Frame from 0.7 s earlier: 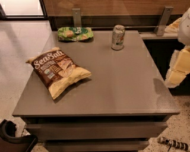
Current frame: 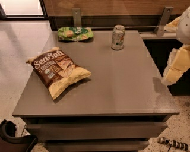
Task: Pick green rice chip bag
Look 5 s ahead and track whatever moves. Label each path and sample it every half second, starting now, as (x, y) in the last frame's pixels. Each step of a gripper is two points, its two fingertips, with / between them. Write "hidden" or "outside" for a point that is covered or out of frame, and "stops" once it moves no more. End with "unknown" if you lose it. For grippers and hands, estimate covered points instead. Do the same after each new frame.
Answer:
robot gripper: (165, 83)/(164, 28) (140, 63)/(142, 24) (116, 43)/(119, 20) (100, 29)/(103, 17) (101, 29)/(103, 17) (87, 28)/(91, 16) (81, 31)/(85, 19) (77, 37)/(81, 24) (69, 40)/(75, 27) (64, 42)/(71, 28) (66, 43)/(72, 30)

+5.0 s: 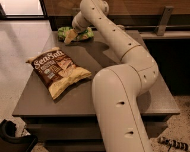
green rice chip bag: (75, 34) (75, 34) (75, 34) (74, 34) (73, 34) (73, 34) (73, 34) (73, 34) (73, 34) (72, 31) (72, 26)
robot gripper: (66, 43)/(72, 30) (66, 44)/(72, 30) (65, 44)/(71, 31) (66, 42)/(71, 32) (67, 40)/(69, 34) (67, 40)/(69, 34) (67, 40)/(69, 34) (67, 40)/(69, 34) (67, 40)/(69, 34) (66, 37)/(69, 32) (66, 32)/(68, 27)

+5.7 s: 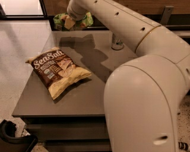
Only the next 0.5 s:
green rice chip bag: (73, 22) (76, 19)
robot gripper: (66, 28)/(68, 23) (69, 26)/(71, 20)

